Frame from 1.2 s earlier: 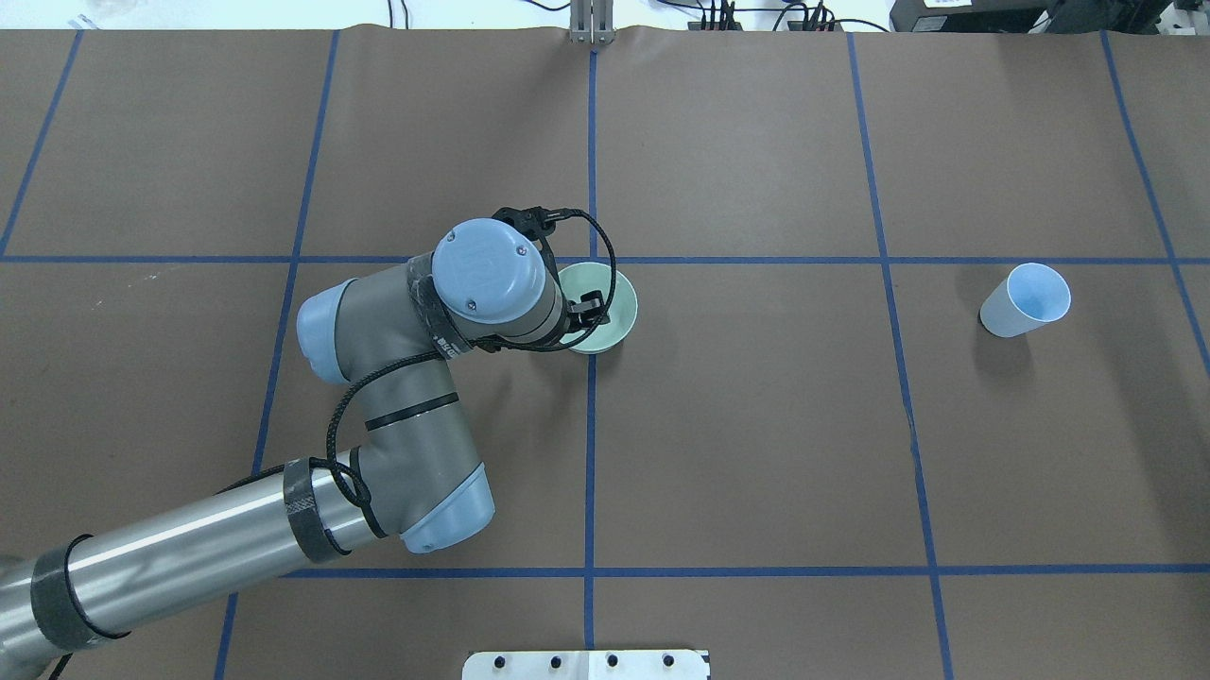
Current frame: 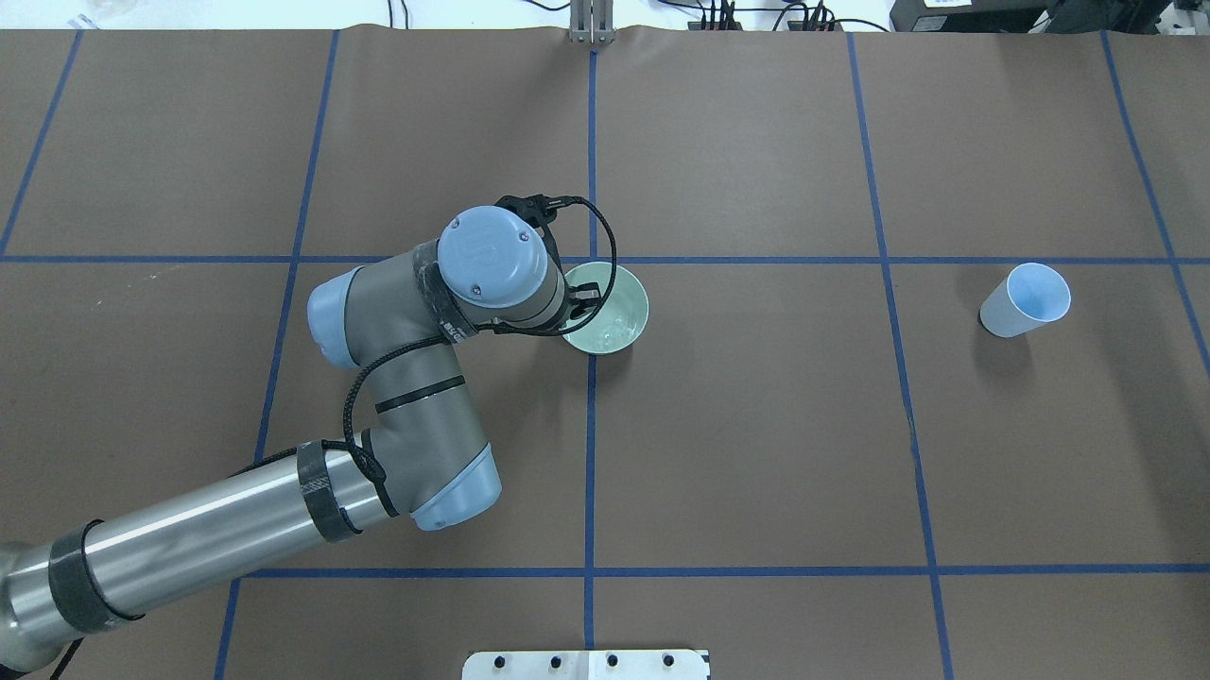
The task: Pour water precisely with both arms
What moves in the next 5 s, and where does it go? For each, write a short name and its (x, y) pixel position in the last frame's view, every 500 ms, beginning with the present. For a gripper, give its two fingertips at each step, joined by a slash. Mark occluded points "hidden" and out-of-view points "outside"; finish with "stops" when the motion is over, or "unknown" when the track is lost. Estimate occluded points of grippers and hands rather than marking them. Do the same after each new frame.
pale green bowl: (603, 308) (479, 282) (329, 269) (187, 298) (150, 317) stops
robot's left gripper: (558, 317)/(560, 316) (495, 276)/(496, 276) (287, 266)/(288, 266) (144, 293)/(146, 293) (118, 305)/(120, 306) (78, 285)/(128, 299) outside/(47, 248) outside outside outside outside

